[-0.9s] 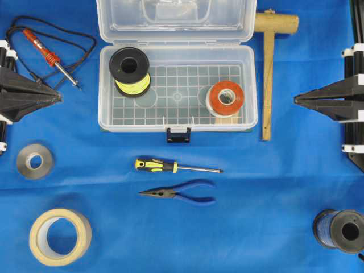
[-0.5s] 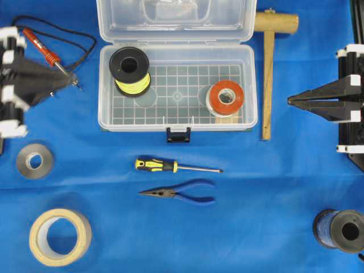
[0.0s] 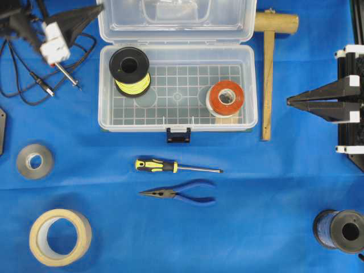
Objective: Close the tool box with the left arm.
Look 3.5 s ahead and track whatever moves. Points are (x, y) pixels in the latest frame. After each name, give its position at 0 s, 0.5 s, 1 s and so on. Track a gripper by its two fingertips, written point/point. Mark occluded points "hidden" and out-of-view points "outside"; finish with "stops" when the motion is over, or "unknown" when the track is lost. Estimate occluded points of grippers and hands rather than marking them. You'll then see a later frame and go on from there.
clear plastic tool box: (177, 66) (177, 66) (177, 66) (177, 66) (177, 67) (178, 71) (179, 78) (179, 82)
robot's left gripper: outside/(103, 8) outside outside outside outside/(148, 2) (123, 32)/(132, 76) (105, 116)/(107, 158) (76, 97)/(64, 151)
robot's right gripper: (317, 92)/(316, 84) (314, 93)/(313, 85) (311, 94)/(310, 86) (308, 96)/(308, 88) (308, 97)/(308, 89) (308, 97)/(308, 89) (308, 97)/(308, 89) (314, 94)/(314, 86)

